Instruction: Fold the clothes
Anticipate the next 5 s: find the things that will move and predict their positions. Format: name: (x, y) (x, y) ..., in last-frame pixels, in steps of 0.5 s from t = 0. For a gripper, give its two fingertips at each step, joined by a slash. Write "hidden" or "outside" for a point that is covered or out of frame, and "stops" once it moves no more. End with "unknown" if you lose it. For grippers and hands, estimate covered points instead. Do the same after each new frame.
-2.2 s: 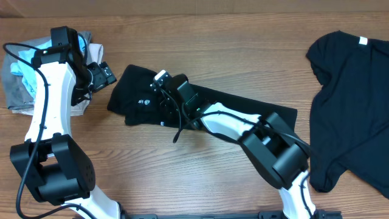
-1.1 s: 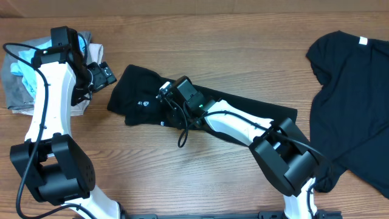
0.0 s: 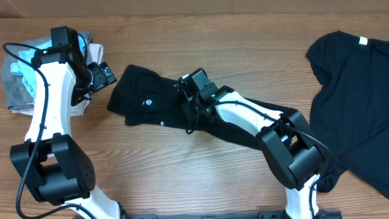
robot's right gripper: (188, 108)/(189, 108) (178, 105)/(178, 105) (176, 110)/(176, 110) (179, 110)/(181, 109) (221, 100)/(233, 100) (265, 117)/(285, 125) (278, 128)/(298, 139) (279, 128)/(298, 136) (279, 132)/(293, 138) (284, 133)/(287, 135) (285, 134)/(286, 134)

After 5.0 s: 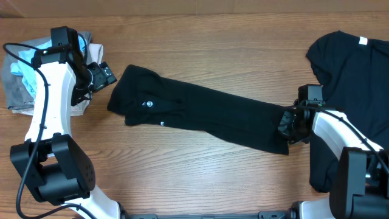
black shirt with white logo: (200, 109) (197, 108) (194, 107) (189, 106) (184, 106) (180, 105) stops
robot's right gripper: (285, 134)/(286, 134) (293, 129)/(294, 129) (288, 107)/(289, 108) (245, 96)/(246, 96) (214, 99)/(215, 99) (208, 102)/(209, 102) (196, 101)/(202, 102) (201, 100)/(218, 102) (219, 101)/(219, 101) (213, 109)/(213, 109) (196, 127)/(197, 127)

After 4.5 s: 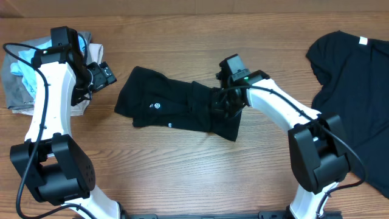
robot's right gripper: (212, 110)/(212, 110) (197, 128)/(198, 127) (204, 111)/(204, 111) (188, 116)/(191, 116) (183, 123)/(188, 123) (196, 86)/(200, 86) (196, 96)/(203, 97) (194, 94)/(203, 96) (201, 111)/(201, 111) (187, 122)/(190, 122) (190, 117)/(194, 117)

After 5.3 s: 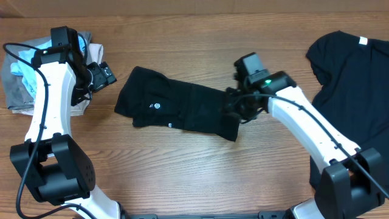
black shirt with white logo: (179, 105) (179, 105) (179, 105) (179, 105) (182, 106) (203, 107) (225, 109) (217, 109) (208, 108) (212, 108) (219, 109)
robot's right gripper: (224, 111)/(233, 114) (233, 115)/(245, 118) (231, 118)/(245, 121) (231, 118)/(244, 122) (237, 119)/(237, 120) (276, 126)/(276, 127) (286, 108)/(287, 109) (248, 93)/(249, 94) (224, 91)/(225, 92) (229, 98)/(230, 99) (264, 104)/(265, 104)

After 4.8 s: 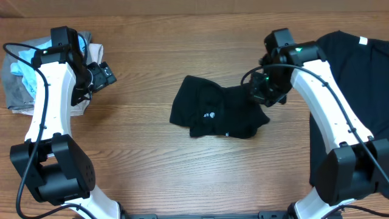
black shirt with white logo: (218, 109) (223, 109) (219, 109) (212, 109) (209, 108) stops
robot's right gripper: (253, 102)/(254, 102) (274, 107)/(275, 107) (266, 107)/(267, 107) (233, 100)/(234, 101) (211, 94)/(211, 94) (194, 96)/(197, 96) (192, 90)/(200, 90) (203, 84)/(203, 84) (196, 85)/(198, 85) (214, 70)/(217, 71) (241, 93)/(245, 94)

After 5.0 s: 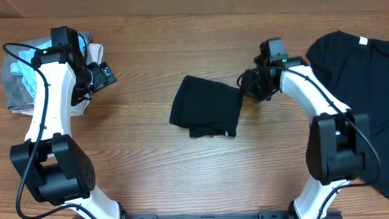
robot's right gripper: (241, 93)/(245, 94) (242, 101)/(246, 102) (217, 106)/(217, 106) (208, 121)/(208, 121) (209, 130)/(209, 130) (190, 122)/(190, 122) (192, 126)/(192, 126) (190, 99)/(190, 99) (200, 81)/(200, 81) (203, 84)/(204, 84) (248, 69)/(271, 82)

